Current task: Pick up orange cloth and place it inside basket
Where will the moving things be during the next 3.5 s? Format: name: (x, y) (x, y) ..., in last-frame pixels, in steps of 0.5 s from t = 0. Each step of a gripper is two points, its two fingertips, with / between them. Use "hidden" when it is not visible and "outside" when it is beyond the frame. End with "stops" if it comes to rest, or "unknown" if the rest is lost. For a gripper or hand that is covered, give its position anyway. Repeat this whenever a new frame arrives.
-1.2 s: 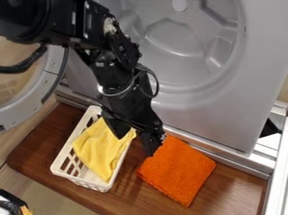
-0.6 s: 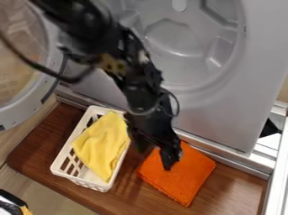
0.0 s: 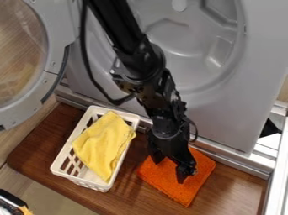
orange cloth: (177, 170) (178, 170) (182, 170) (189, 172) (182, 158) (149, 128) (118, 132) (109, 148)
black robot gripper: (157, 163)/(180, 182) (161, 165)/(179, 180) (167, 166)/(177, 175) (174, 167)/(181, 175) (165, 153)/(172, 160) (131, 125)/(137, 131) (104, 131)/(110, 136) (99, 148)/(106, 153)

